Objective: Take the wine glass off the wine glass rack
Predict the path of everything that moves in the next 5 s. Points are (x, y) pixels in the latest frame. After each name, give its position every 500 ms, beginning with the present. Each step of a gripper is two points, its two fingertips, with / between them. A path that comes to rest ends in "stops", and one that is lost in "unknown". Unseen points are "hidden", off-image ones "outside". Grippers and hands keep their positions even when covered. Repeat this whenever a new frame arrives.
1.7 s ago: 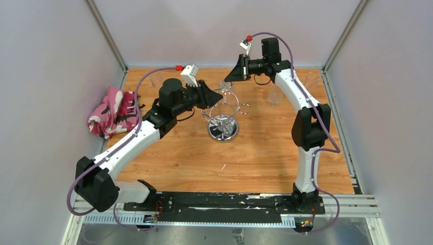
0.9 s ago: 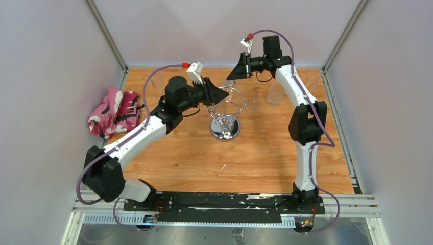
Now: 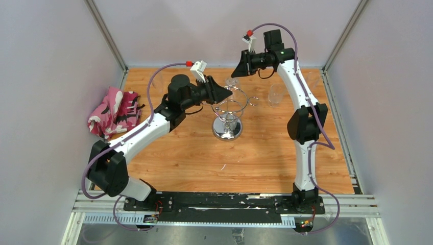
robot's right gripper: (232, 76)/(233, 76) (231, 79)/(231, 79) (231, 76)/(232, 77) (233, 73)/(233, 73) (235, 74)/(235, 74) (236, 70)/(236, 70) (237, 72)/(237, 72) (237, 74)/(237, 74) (240, 77)/(240, 78) (241, 81)/(241, 81) (237, 83)/(237, 83)

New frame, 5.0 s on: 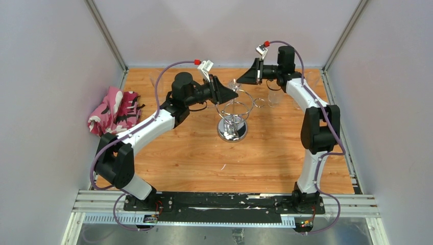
clear wine glass: (233, 89) (228, 89) (227, 89) (227, 89) (228, 86) (229, 84) (231, 79) (235, 67) (237, 55) (235, 52) (232, 50)
robot's left gripper: (235, 93)/(237, 94) (235, 94)/(238, 95) (235, 94)/(237, 95) (234, 94)/(237, 95) (234, 94)/(236, 94) (234, 86)/(238, 87) (228, 80)/(233, 82) (214, 65)/(217, 63) (214, 59)/(213, 57) (221, 59)/(218, 58) (222, 61)/(219, 59)
robot's right gripper: (236, 83)/(237, 83) (232, 85)/(232, 85) (231, 86)/(231, 86) (231, 85)/(231, 85) (230, 83)/(230, 83) (234, 78)/(234, 79) (236, 73)/(236, 74) (243, 56)/(243, 56) (245, 46)/(245, 46) (244, 40)/(244, 41) (240, 40)/(240, 40)

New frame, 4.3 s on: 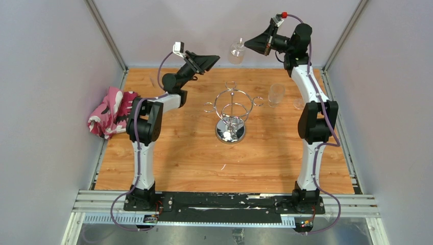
clear wine glass: (236, 52) (233, 50) (230, 49) (227, 51) (226, 51) (224, 53) (214, 57) (210, 59) (198, 65) (171, 91) (179, 107)
robot's left gripper: (219, 57)/(216, 55) (221, 60)/(218, 58) (222, 61)/(220, 59) (222, 60)/(220, 58) (220, 57)/(218, 56) (216, 58)/(215, 58) (216, 58)/(215, 58) (212, 59)/(212, 59) (201, 58)/(203, 57) (175, 78)/(179, 78) (182, 109)/(185, 109)
robot's right gripper: (245, 43)/(245, 44) (241, 40)/(241, 41) (239, 41)/(239, 42) (235, 44)/(235, 44) (236, 44)/(236, 44) (236, 46)/(236, 46) (231, 53)/(231, 53) (228, 56)/(226, 58) (238, 51)/(233, 57) (250, 53)/(248, 57) (264, 57)/(272, 56)

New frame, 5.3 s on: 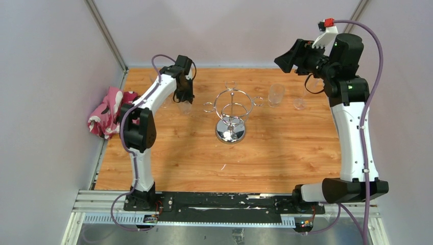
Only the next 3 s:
robot's left gripper: (188, 102)/(191, 102) (190, 97)/(193, 97) (189, 95)/(193, 95) (188, 89)/(192, 89) (194, 54)/(202, 55) (171, 81)/(181, 82) (166, 78)/(177, 78)
robot's right gripper: (276, 59)/(291, 60) (277, 61)/(293, 62) (275, 62)/(293, 63) (274, 63)/(293, 64) (278, 65)/(297, 67) (286, 75)/(307, 77) (289, 74)/(311, 75)

